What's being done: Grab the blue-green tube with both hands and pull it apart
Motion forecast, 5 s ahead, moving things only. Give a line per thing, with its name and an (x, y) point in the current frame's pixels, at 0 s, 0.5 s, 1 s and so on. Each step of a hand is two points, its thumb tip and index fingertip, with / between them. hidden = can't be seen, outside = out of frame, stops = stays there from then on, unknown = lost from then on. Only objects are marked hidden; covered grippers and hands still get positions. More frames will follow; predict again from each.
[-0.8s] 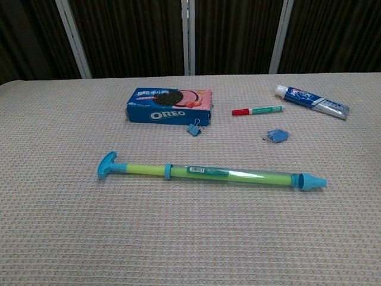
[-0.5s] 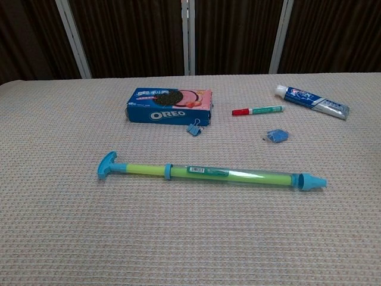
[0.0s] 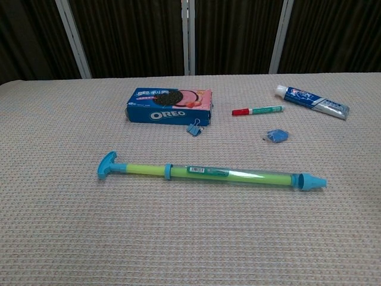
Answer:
blue-green water squirter tube: (212, 174) (212, 174) (212, 174) (212, 174) (208, 178) (207, 178) (206, 178) (205, 177) (205, 177) (206, 176) (206, 172)
left robot hand: outside outside outside outside outside outside (100, 174)/(114, 153) (115, 180)/(126, 167) (116, 186)/(126, 174) (115, 188)/(123, 177) (109, 183)/(118, 172)
right robot hand: outside outside (289, 191)/(274, 169) (282, 188)/(270, 170) (279, 189)/(270, 173) (278, 187)/(269, 172) (277, 184)/(269, 171) (276, 183)/(268, 170) (277, 182)/(269, 169) (277, 181)/(270, 167) (281, 176)/(275, 162)

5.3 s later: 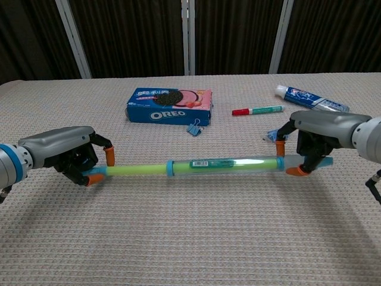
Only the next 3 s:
blue-green water squirter tube: (206, 166) (205, 159) (205, 155) (207, 153) (210, 152) (208, 157) (204, 165)
left robot hand: (103, 176)/(111, 166) (84, 169)/(90, 161) (70, 168)/(75, 158) (62, 167)/(67, 157) (58, 166)/(63, 157) (53, 171)/(65, 148) (49, 181)/(72, 133)
right robot hand: (287, 171)/(280, 157) (303, 162)/(297, 150) (317, 156)/(311, 144) (331, 151)/(324, 139) (340, 148)/(333, 136) (347, 153)/(331, 124) (352, 161)/(321, 107)

